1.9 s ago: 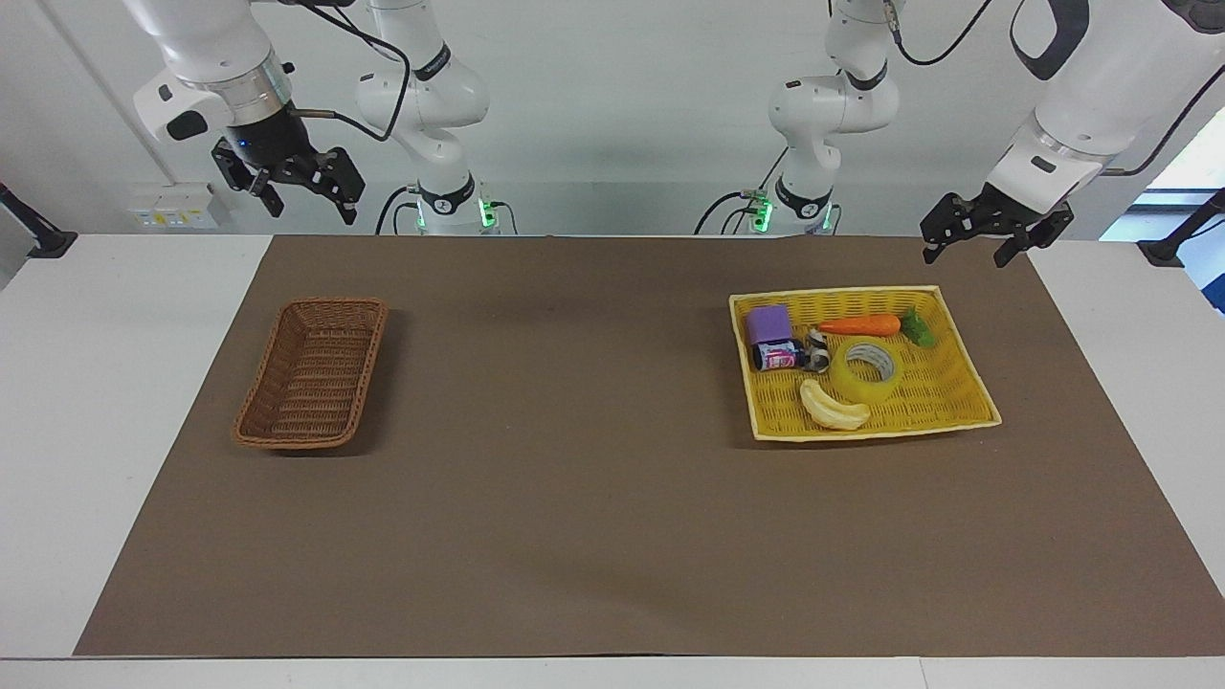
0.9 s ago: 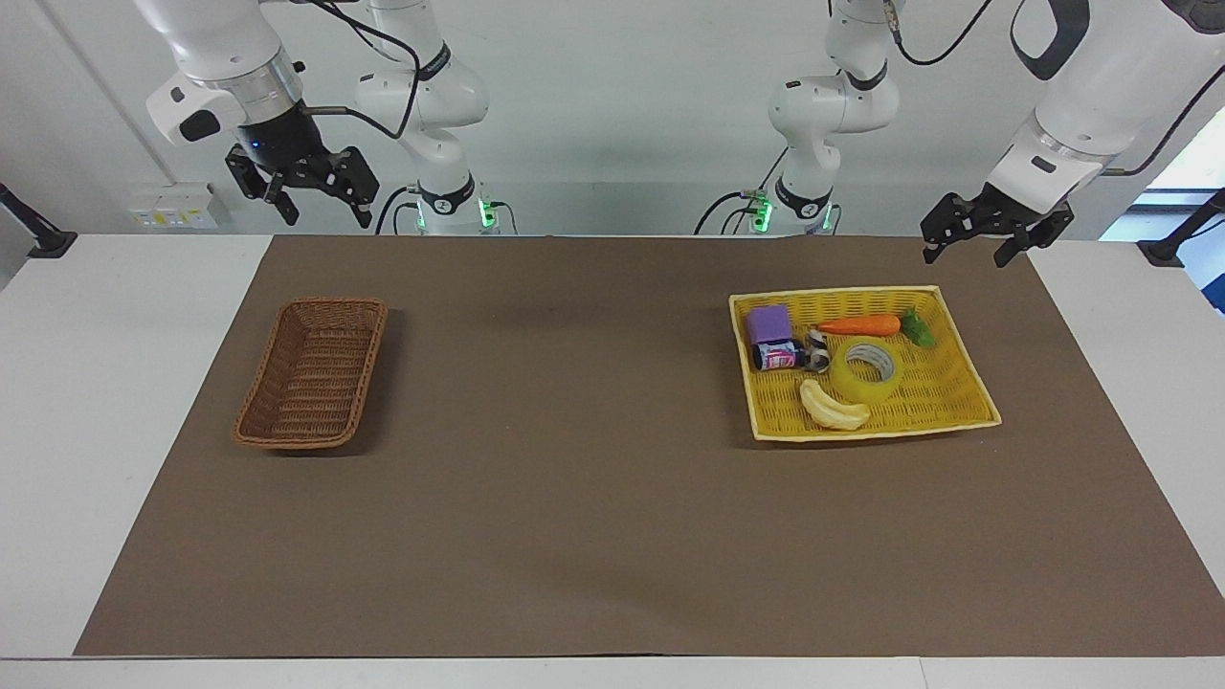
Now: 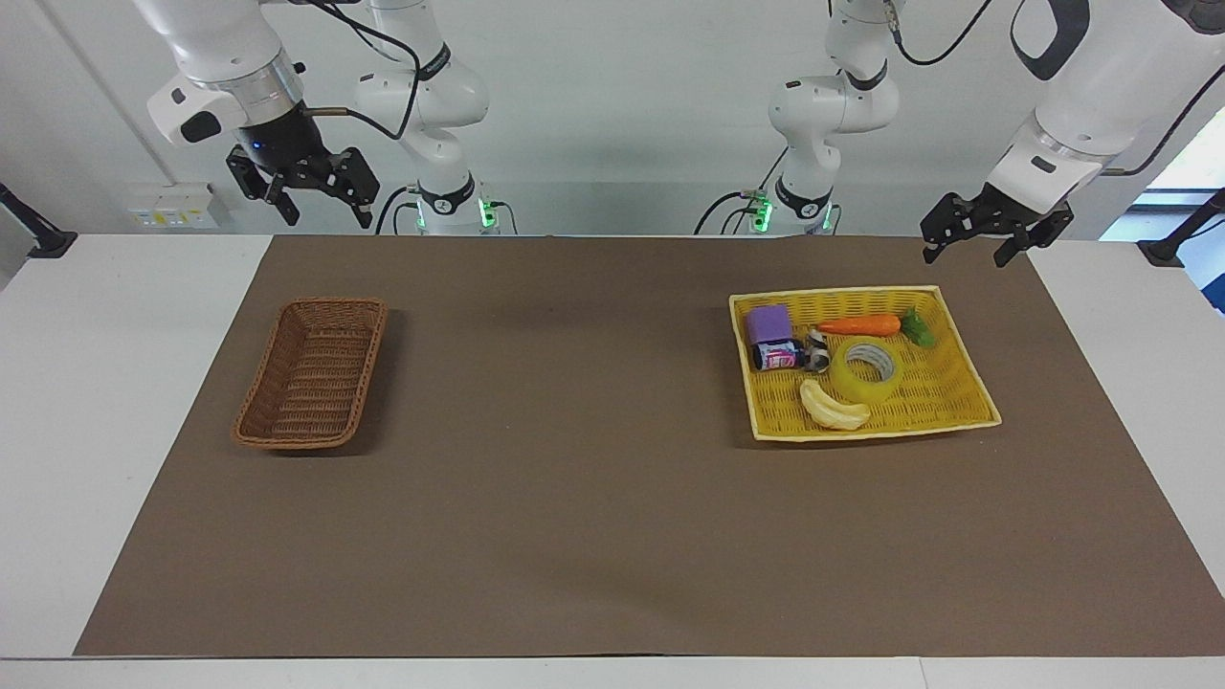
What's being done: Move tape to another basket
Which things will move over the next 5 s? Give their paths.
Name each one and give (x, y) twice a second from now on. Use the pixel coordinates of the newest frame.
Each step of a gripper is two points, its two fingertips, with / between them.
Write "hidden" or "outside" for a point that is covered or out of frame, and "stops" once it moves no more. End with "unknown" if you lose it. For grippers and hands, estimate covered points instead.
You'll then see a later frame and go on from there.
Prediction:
robot's left gripper: (931, 258)/(997, 261) (931, 258)/(997, 261) (931, 258)/(997, 261) (931, 258)/(997, 261) (931, 258)/(997, 261) (933, 259)/(998, 261) (934, 259)/(999, 261) (947, 260)/(1012, 261) (966, 279)/(1028, 281) (934, 325)/(992, 329) (904, 352)/(959, 359)

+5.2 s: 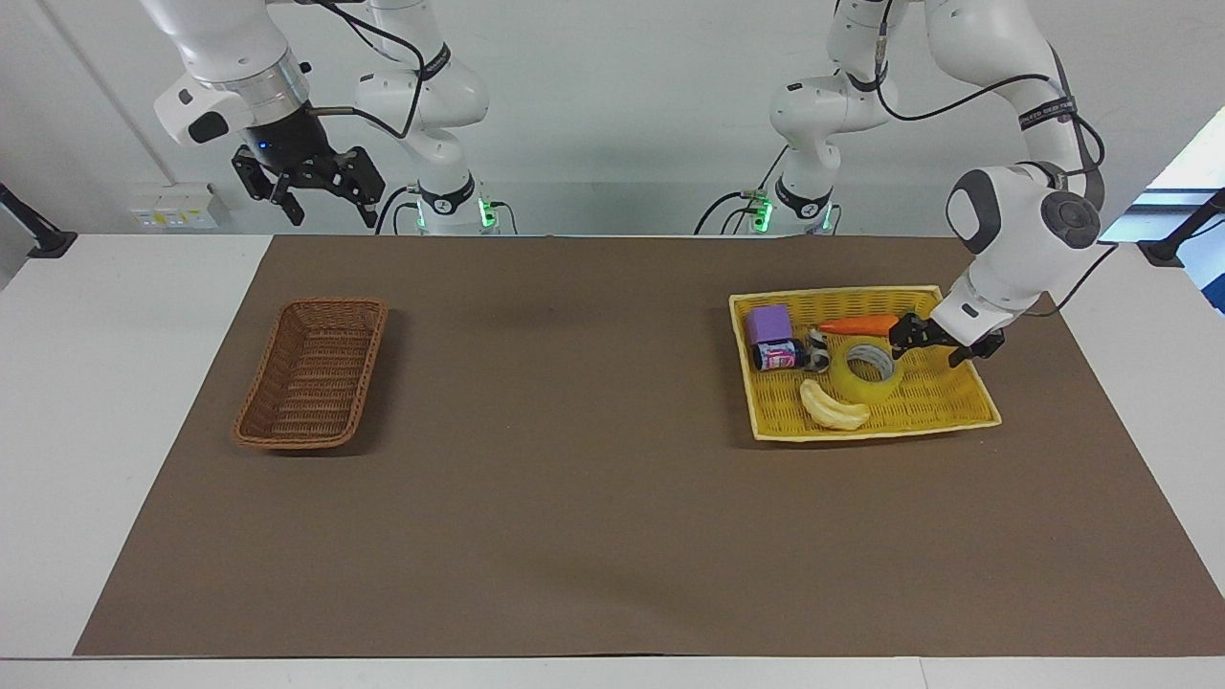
yellow tape roll: (865, 369) (865, 369) (865, 369) (872, 362) (880, 350) (867, 344) (760, 334) (659, 308) (581, 288) (538, 278) (519, 283)
robot's left gripper: (896, 357)/(949, 364) (884, 367)/(932, 373) (873, 370)/(910, 369) (881, 361)/(892, 360) (901, 351)/(913, 350) (885, 344)/(897, 341) (776, 329)/(788, 326) (671, 310)/(682, 309) (587, 293)/(598, 293) (551, 283)/(562, 285) (535, 289)/(546, 291)
robot's right gripper: (303, 220)/(371, 222) (303, 220)/(371, 222) (303, 220)/(371, 222) (303, 220)/(371, 222) (303, 220)/(371, 222) (321, 228)/(386, 226) (368, 269)/(424, 262) (426, 309)/(471, 302) (478, 316)/(518, 311) (488, 308)/(526, 304) (486, 286)/(524, 279)

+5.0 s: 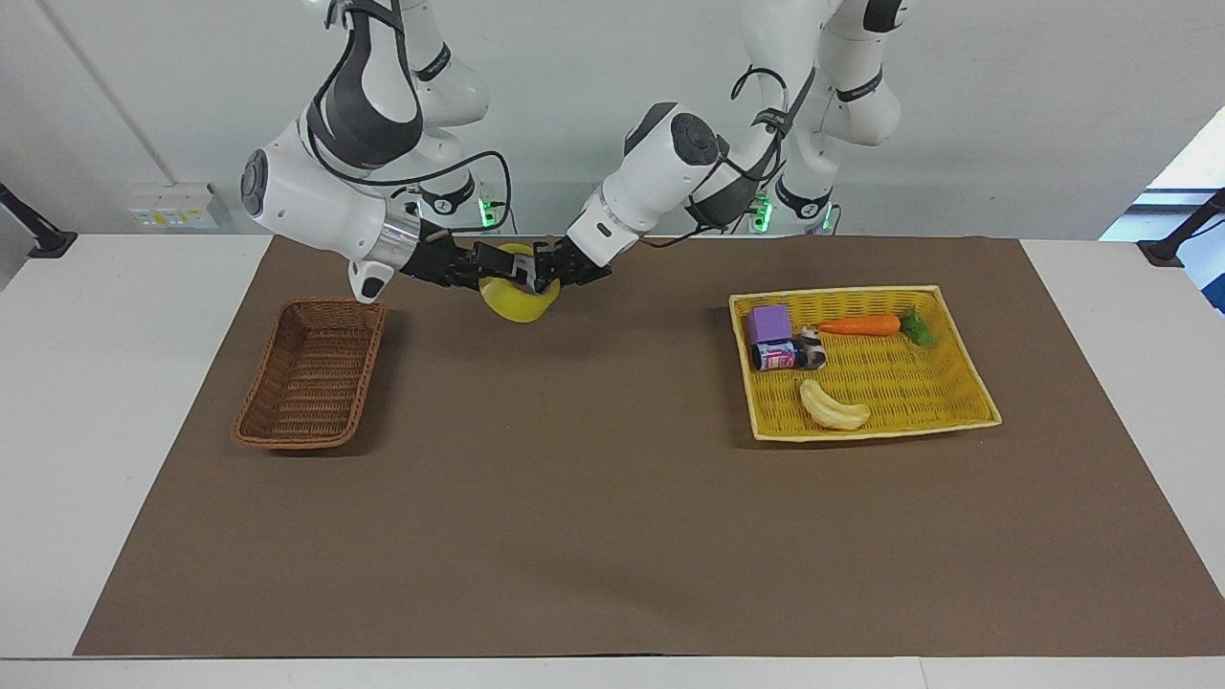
yellow tape roll: (519, 283) (506, 287) (498, 285) (496, 289) (497, 284) (457, 297) (363, 328) (313, 363) stops
robot's left gripper: (535, 289)/(546, 291) (522, 293)/(533, 295) (514, 291)/(525, 293) (502, 284)/(528, 290) (521, 273)/(568, 281) (624, 295)/(669, 293) (734, 322)/(779, 312) (842, 325)/(894, 320) (898, 305)/(958, 304) (924, 280)/(988, 277) (935, 273)/(998, 269)
robot's right gripper: (486, 286)/(524, 279) (474, 286)/(511, 277) (484, 286)/(506, 281) (487, 287)/(499, 285) (492, 287)/(492, 287) (452, 300)/(452, 300) (349, 327)/(349, 327) (308, 368)/(308, 368) (307, 362)/(307, 362) (312, 358)/(315, 358) (285, 362)/(317, 360)

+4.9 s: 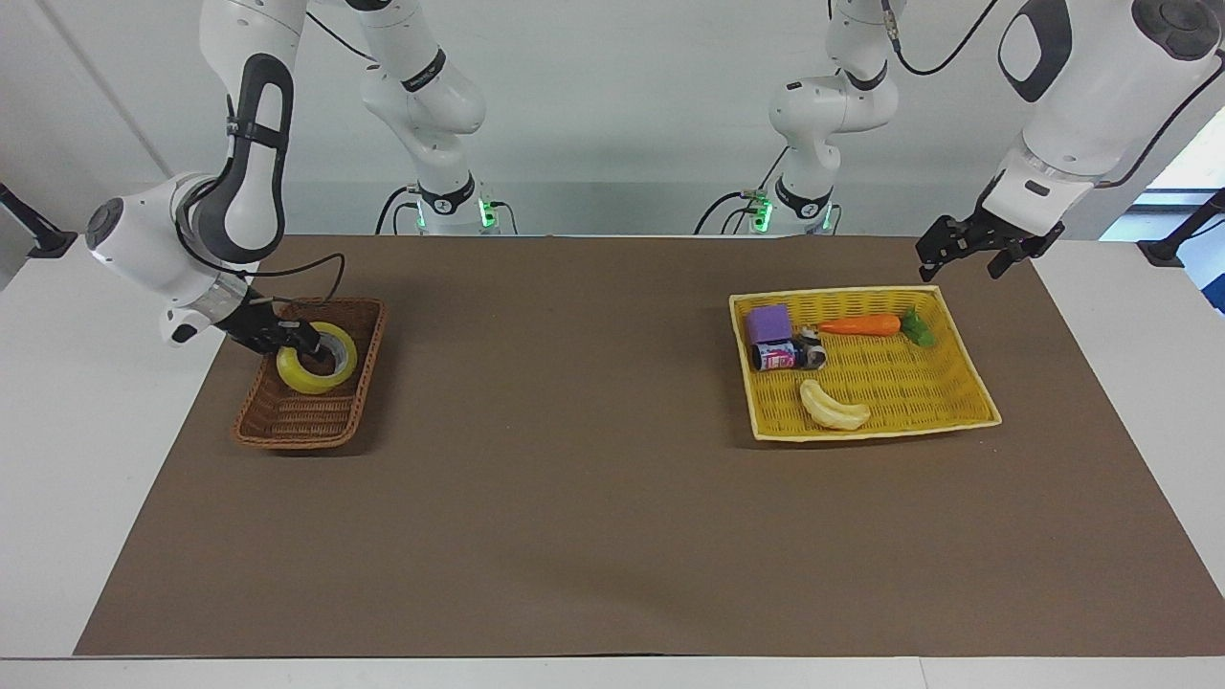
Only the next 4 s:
robot's left gripper: (928, 276)/(991, 273) (947, 265)/(1011, 260) (955, 261)/(1019, 256) (951, 251)/(1015, 246) (955, 242)/(1019, 238) (956, 242)/(1019, 238) (964, 242)/(1027, 237) stops
robot's right gripper: (300, 359)/(322, 358) (242, 367)/(289, 362) (252, 328)/(312, 332) (256, 236)/(322, 244) (258, 206)/(324, 213) (247, 191)/(317, 200) stops

